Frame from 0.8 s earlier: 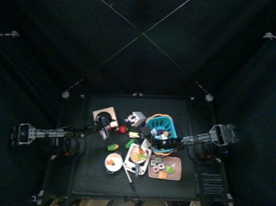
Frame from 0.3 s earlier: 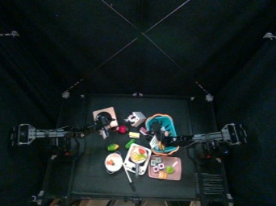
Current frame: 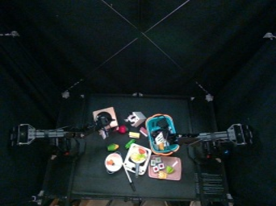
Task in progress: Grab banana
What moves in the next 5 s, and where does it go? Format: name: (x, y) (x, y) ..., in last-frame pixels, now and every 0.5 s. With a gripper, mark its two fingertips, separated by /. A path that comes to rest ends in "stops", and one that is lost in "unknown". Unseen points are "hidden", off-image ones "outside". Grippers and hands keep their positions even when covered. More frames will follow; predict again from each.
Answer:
robot's right gripper: (150, 135)/(155, 131) (155, 136)/(160, 133) (158, 142)/(164, 140) (157, 143)/(163, 140) (157, 143)/(163, 141) (157, 143)/(163, 141) (157, 143)/(163, 140) (158, 141)/(164, 138) (157, 143)/(164, 139) (155, 143)/(162, 139) (156, 142)/(161, 139)

